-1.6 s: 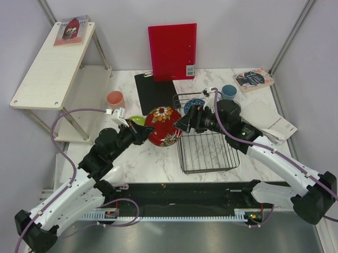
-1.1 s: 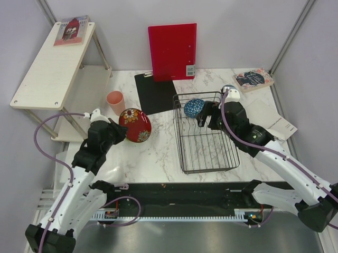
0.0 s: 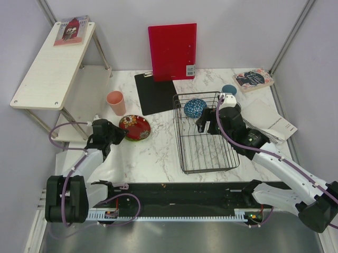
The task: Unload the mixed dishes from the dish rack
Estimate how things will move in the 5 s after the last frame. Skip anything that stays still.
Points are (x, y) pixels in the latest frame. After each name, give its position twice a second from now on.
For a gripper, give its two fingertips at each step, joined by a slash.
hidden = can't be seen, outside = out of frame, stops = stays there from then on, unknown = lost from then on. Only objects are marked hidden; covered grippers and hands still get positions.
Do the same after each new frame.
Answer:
robot's left gripper: (127, 131)/(127, 131) (126, 138)/(131, 131) (124, 141)/(131, 131) (121, 141)/(129, 131) (125, 131)/(133, 125) (147, 136)/(158, 134) (163, 137)/(174, 137) (173, 138)/(181, 139) (177, 135)/(177, 135) stops
robot's right gripper: (197, 122)/(214, 122) (197, 122)/(213, 122) (195, 122)/(211, 122) (195, 124)/(211, 124) (200, 117)/(217, 116) (194, 98)/(210, 94) (195, 93)/(211, 89) (198, 97)/(214, 93) (201, 102)/(215, 96) (201, 102)/(212, 98) (207, 103)/(209, 102)

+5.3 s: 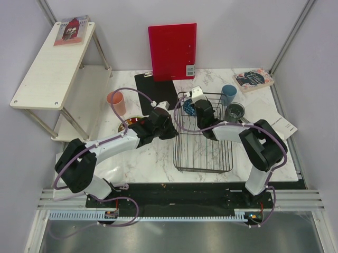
blue patterned bowl: (194, 106) (199, 102) (197, 98) (192, 81) (182, 97) (179, 111) (169, 126) (164, 130) (160, 131) (156, 131) (146, 128)
robot's left gripper: (178, 134)/(178, 134) (178, 134)/(178, 134) (178, 134)/(178, 134) (179, 133)/(179, 133) (175, 134)/(183, 132) (143, 120)/(159, 114) (136, 128)/(152, 126) (130, 126)/(146, 125) (139, 128)/(151, 128) (147, 130)/(148, 130) (140, 133)/(140, 133)
robot's right gripper: (206, 102)/(206, 102) (210, 104)/(210, 104) (208, 102)/(208, 102) (210, 87)/(210, 87) (196, 96)/(196, 96) (196, 109)/(196, 109) (179, 126)/(179, 126) (176, 128)/(176, 128) (173, 129)/(173, 129) (170, 128)/(170, 128) (172, 123)/(188, 119)

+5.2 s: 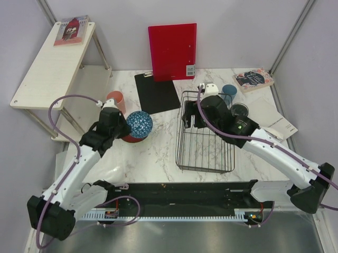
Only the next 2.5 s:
robot's left gripper: (130, 128)/(130, 128) (130, 127)/(130, 127) (127, 129)/(127, 129) (124, 131)/(128, 129) (118, 131)/(131, 122) (119, 121)/(135, 113)
robot's right gripper: (184, 117)/(201, 114) (186, 122)/(203, 119) stops

